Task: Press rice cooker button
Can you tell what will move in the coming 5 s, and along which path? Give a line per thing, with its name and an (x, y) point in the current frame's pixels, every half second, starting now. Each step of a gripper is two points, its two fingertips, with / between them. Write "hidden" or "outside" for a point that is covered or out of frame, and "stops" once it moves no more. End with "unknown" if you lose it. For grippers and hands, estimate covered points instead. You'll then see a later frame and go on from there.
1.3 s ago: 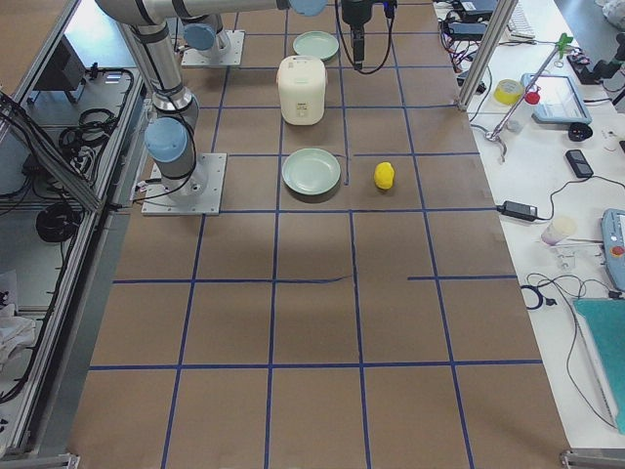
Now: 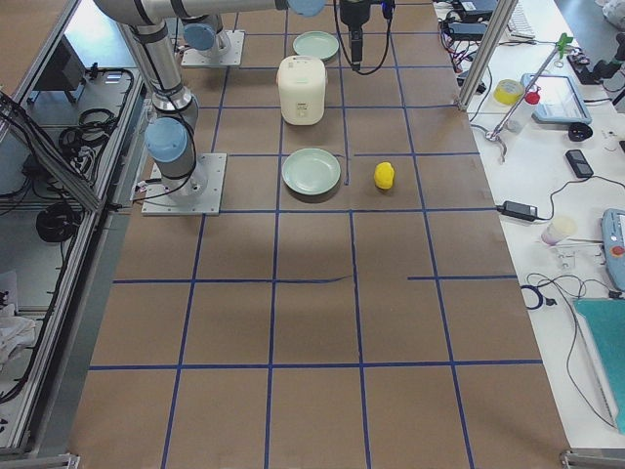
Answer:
cream rice cooker lid: (302, 71) (302, 71) (302, 71) (302, 71) (302, 71) (302, 71) (302, 69) (303, 67) (303, 55) (303, 43) (303, 36)
robot gripper: (355, 70)/(357, 70) (355, 70)/(357, 70) (338, 71)/(340, 71) (319, 72)/(321, 72) (310, 76)/(312, 76) (303, 80)/(305, 80) (308, 79)/(310, 79) (314, 77)/(315, 77) (329, 74)/(331, 74) (345, 71)/(347, 71) (355, 69)/(356, 69)

